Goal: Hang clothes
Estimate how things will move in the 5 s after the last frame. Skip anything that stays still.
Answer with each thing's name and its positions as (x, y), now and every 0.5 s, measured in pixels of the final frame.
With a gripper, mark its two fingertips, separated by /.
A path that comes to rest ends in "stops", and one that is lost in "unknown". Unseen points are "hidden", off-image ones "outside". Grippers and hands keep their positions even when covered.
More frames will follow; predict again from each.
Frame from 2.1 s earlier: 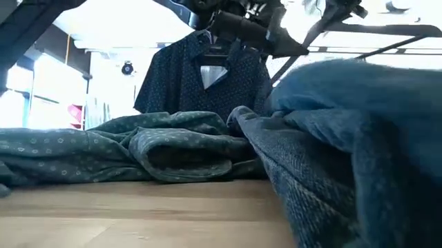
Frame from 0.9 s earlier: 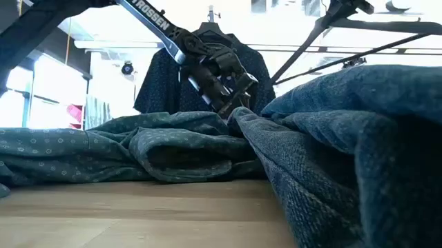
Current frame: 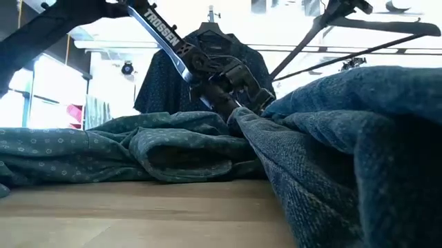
blue jeans: (356, 153) (363, 153) (366, 124) (357, 132) (356, 139) (362, 139) (366, 139) stops
green patterned shirt: (142, 152) (145, 152) (151, 153) (153, 152) (153, 152) (157, 152) (159, 152) (159, 152) (161, 152) stops
left gripper: (271, 139)/(274, 136) (287, 96)/(290, 92) (293, 90)/(296, 87) (268, 124)/(274, 120) (247, 129)/(261, 123) (247, 122)/(262, 116) (259, 121)/(278, 113) (260, 125)/(284, 116) (265, 127)/(291, 116) (276, 130)/(305, 113) (278, 130)/(305, 114)

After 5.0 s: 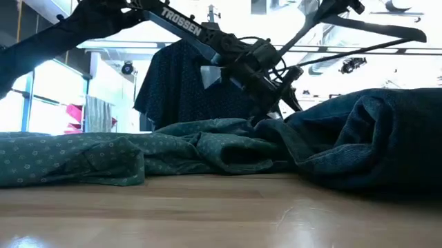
blue jeans: (368, 141) (366, 142) (354, 139) (352, 130) (355, 112) (354, 108) (347, 122) (342, 133) (342, 136) stops
green patterned shirt: (164, 152) (159, 152) (154, 152) stops
black clothes hanger: (342, 38) (342, 45) (325, 82) (301, 99) (289, 87) (289, 88) (287, 85) (286, 89) stops
left gripper: (278, 130)/(305, 114) (293, 98)/(297, 93) (296, 70)/(299, 66) (297, 49)/(301, 45) (299, 26)/(303, 22) (305, 15)/(309, 12) (293, 37)/(297, 34) (282, 62)/(286, 58) (283, 63)/(287, 59) (263, 65)/(268, 60) (227, 76)/(233, 68)
right gripper: (314, 22)/(320, 19) (312, 28)/(318, 25) (302, 60)/(308, 60) (295, 74)/(301, 75) (288, 61)/(293, 62) (287, 62)/(292, 64) (286, 63)/(290, 65) (283, 68)/(288, 70) (279, 68)/(284, 70) stops

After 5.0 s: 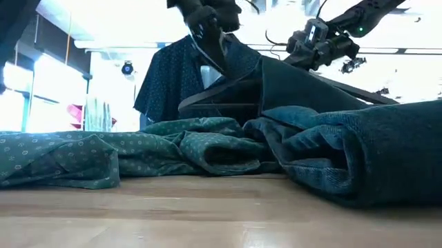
blue jeans: (342, 139) (342, 139) (342, 141) (343, 141) (348, 142) (353, 142) (359, 143) (360, 138) (362, 133) (359, 123) (342, 92)
black clothes hanger: (286, 91) (286, 92) (284, 93) (285, 85) (292, 77) (302, 80) (311, 83) (318, 77) (326, 70) (331, 65) hidden
left gripper: (227, 76)/(233, 68) (242, 70)/(247, 65) (235, 85)/(246, 78) (203, 90)/(222, 82) (199, 110)/(220, 101) (221, 108)/(239, 99) (243, 107)/(257, 96) (251, 106)/(261, 97) (259, 104)/(266, 98) (261, 101)/(264, 96) (234, 87)/(238, 82)
right gripper: (278, 65)/(282, 68) (278, 65)/(282, 68) (276, 67)/(281, 69) (279, 59)/(284, 61) (286, 49)/(291, 52) (292, 49)/(298, 51) (297, 48)/(304, 51) (308, 36)/(315, 39) (319, 25)/(327, 27) (327, 15)/(336, 18) outside

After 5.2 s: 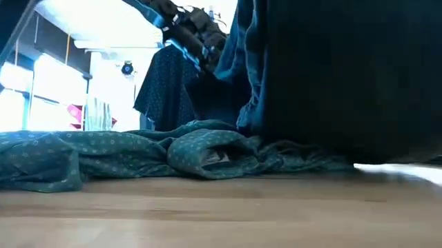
blue jeans: (335, 79) (326, 70) (278, 69) (249, 66) (239, 71) (234, 77) (225, 73) (220, 65) (213, 90) (212, 93) (211, 97)
green patterned shirt: (159, 154) (160, 154) (156, 153) (146, 154) (143, 154) (141, 154) (139, 154) stops
black clothes hanger: hidden (304, 2) (273, 1) hidden hidden (249, 6) (233, 2) hidden (220, 30) (217, 34) (214, 38)
left gripper: (224, 81)/(228, 77) (214, 91)/(228, 80) (193, 21)/(197, 20) outside outside (205, 22)/(209, 19) (193, 15)/(197, 13) (192, 6)/(196, 2) (189, 47)/(193, 44) (187, 46)/(191, 43) (185, 45)/(190, 41)

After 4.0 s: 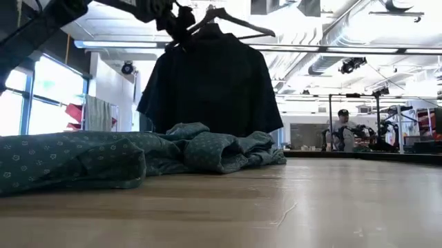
blue jeans: (213, 90) (212, 93) (211, 97) (209, 100) (203, 99) (210, 101) stops
green patterned shirt: (137, 155) (137, 155) (137, 155) (137, 155) (137, 155) (137, 155) (137, 155) (135, 155) (179, 129) (264, 88) (298, 84)
black clothes hanger: (220, 30) (217, 34) (214, 38) (210, 41) (207, 42) (214, 43) (211, 42) stops
left gripper: (189, 47)/(193, 44) (187, 46)/(191, 43) (185, 45)/(190, 41) (179, 40)/(186, 37) (161, 24)/(172, 24) (166, 16)/(175, 8) outside outside outside outside outside
right gripper: outside outside outside (278, 6)/(272, 1) outside (269, 58)/(283, 53) (264, 115)/(276, 121) (254, 139)/(261, 146) outside outside outside

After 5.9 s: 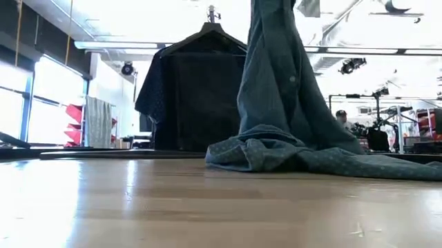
green patterned shirt: (290, 117) (294, 116) (296, 114) (285, 97) (241, 128) (232, 141) (233, 146) (235, 152) stops
left gripper: outside (243, 50)/(271, 35) (278, 55)/(287, 47) outside (123, 63)/(127, 62) (124, 80)/(129, 78) (125, 100)/(132, 98) (126, 120)/(135, 119) (124, 132)/(137, 131) (121, 143)/(138, 142) (119, 152)/(139, 150)
right gripper: outside outside outside outside (297, 59)/(302, 59) (293, 70)/(302, 72) (287, 84)/(303, 88) (282, 98)/(304, 104) (277, 99)/(301, 107) (273, 98)/(297, 106) (270, 96)/(294, 105)

